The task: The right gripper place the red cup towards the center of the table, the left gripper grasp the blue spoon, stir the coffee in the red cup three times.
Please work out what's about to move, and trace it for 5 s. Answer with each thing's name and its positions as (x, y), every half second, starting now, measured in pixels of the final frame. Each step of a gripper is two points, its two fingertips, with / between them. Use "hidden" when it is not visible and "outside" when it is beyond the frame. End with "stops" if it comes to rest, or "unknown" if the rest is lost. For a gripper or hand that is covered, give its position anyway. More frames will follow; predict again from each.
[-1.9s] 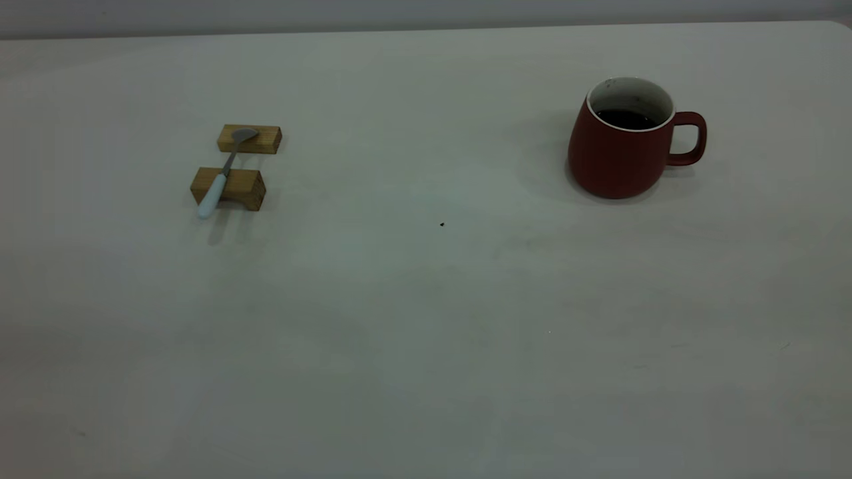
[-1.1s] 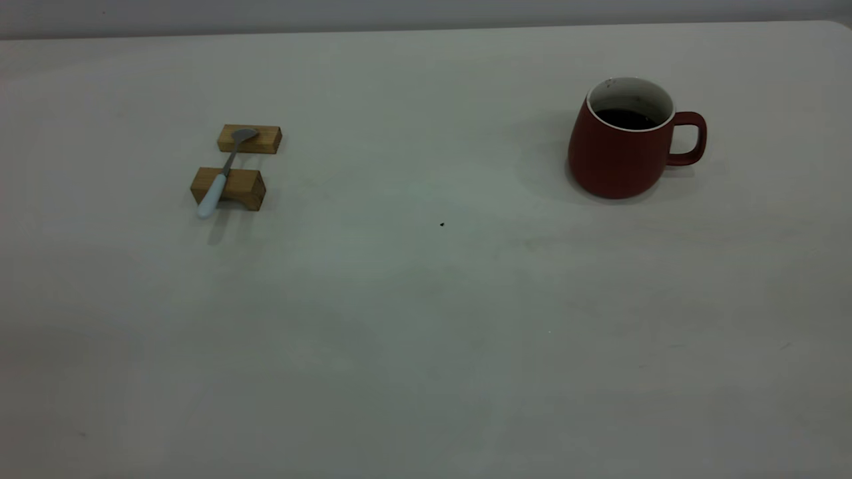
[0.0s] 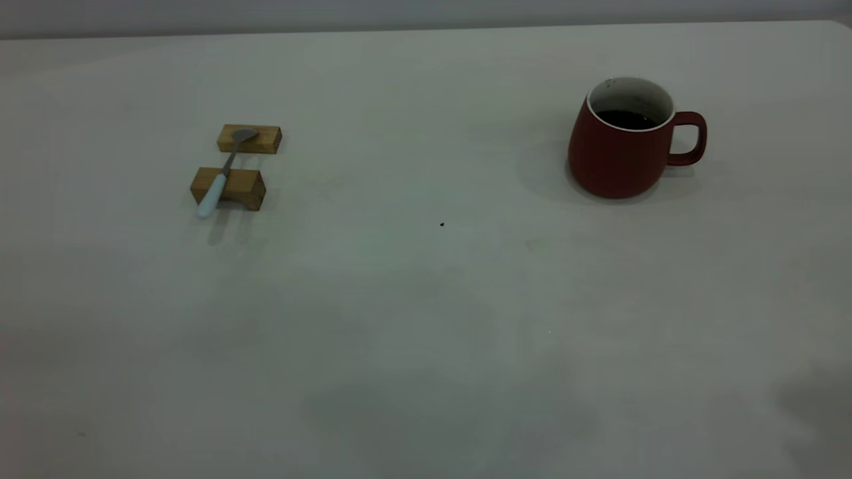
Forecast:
red cup: (628, 138) (628, 138) (628, 138) (628, 138) (614, 136) (551, 138) (464, 150) (441, 152) stops
robot's right gripper: outside (818, 28)/outside (763, 116)/(784, 70) (715, 154)/(726, 112) (680, 148)/(691, 108) (601, 167)/(606, 125) (502, 176)/(508, 132) (489, 146)/(504, 105) (532, 28)/(590, 33) outside outside

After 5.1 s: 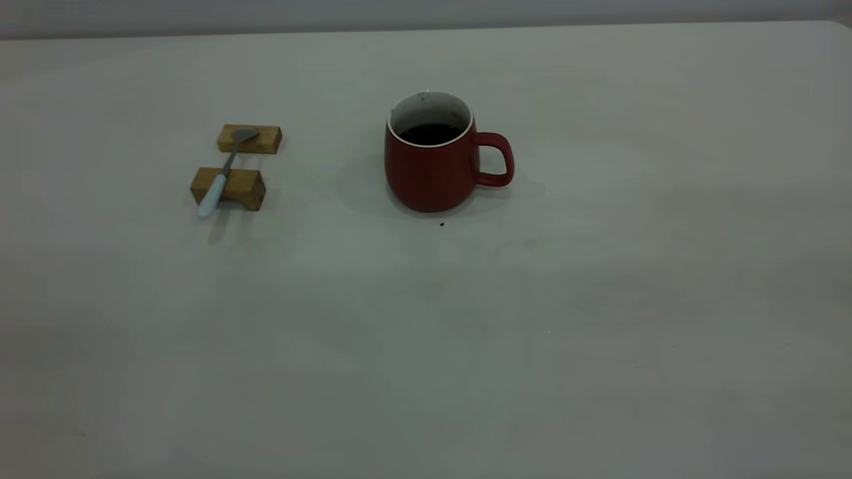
robot's left gripper: outside outside outside outside outside outside outside outside/(56, 146) (146, 172)/(201, 166) (176, 192)/(228, 187) (185, 219)/(235, 214)

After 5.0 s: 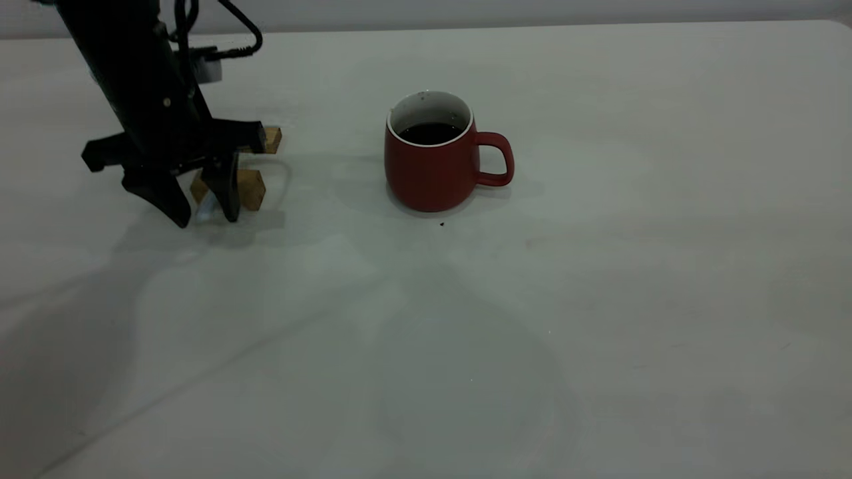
blue-handled spoon: (225, 173) (224, 174) (265, 116) (316, 44) (386, 1) (422, 8) (451, 57) (463, 95) (454, 78) (456, 98) (474, 88)
robot's left gripper: (185, 219)/(235, 214) (197, 220)/(238, 216) (213, 210)/(226, 208) (304, 89)/(317, 80) outside outside (502, 9)/(497, 3) (495, 71)/(490, 64) (509, 40)/(504, 33) (478, 73)/(474, 67) (513, 58)/(508, 50)

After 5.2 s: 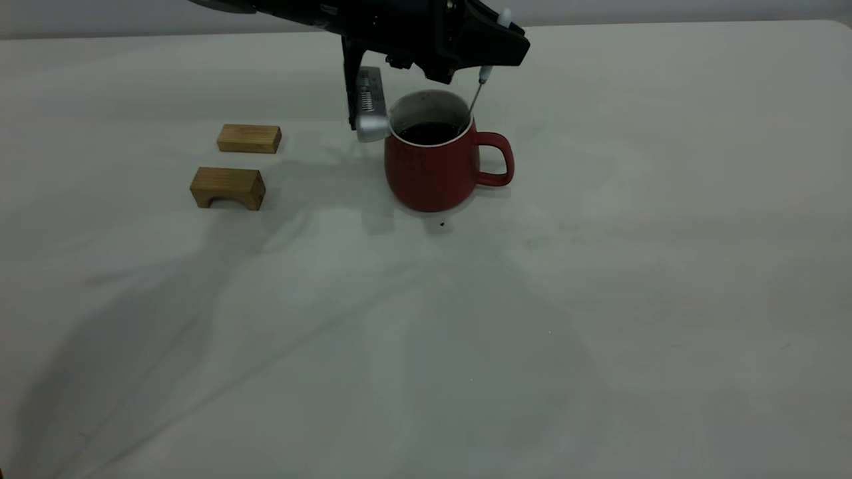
blue-handled spoon: (481, 84) (472, 81) (471, 86) (454, 101) (439, 114) (448, 115) stops
robot's left gripper: (524, 56)/(521, 48) (473, 62)/(470, 55) (521, 53)/(517, 44) (479, 81)/(477, 75) (472, 81)/(470, 74) (457, 88)/(461, 47) outside outside outside outside outside

